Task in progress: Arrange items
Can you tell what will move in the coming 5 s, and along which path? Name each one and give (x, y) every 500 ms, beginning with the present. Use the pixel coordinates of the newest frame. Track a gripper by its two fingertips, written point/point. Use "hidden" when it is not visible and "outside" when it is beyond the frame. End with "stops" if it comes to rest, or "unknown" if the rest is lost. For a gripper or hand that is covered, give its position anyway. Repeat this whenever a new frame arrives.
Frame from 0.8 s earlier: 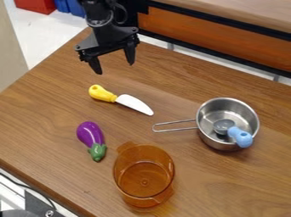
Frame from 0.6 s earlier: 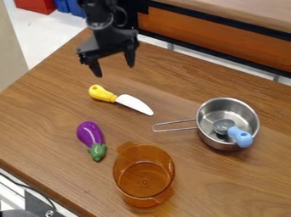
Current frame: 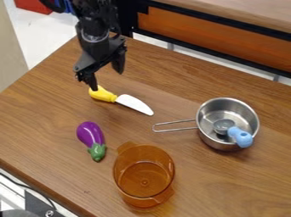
toy knife with yellow handle: (121, 100) (121, 100) (121, 99) (123, 91) (127, 95) (131, 103) (135, 111) (158, 155) (167, 175) (162, 181) (159, 184)
black robot gripper: (95, 90)/(121, 73) (97, 102)/(116, 84) (99, 103)/(111, 90) (102, 96)/(111, 87) (104, 100)/(115, 90) (106, 107)/(119, 95) (108, 113)/(124, 101) (129, 154)/(146, 141) (138, 174)/(155, 160) (134, 181)/(151, 166) (130, 185)/(152, 168)

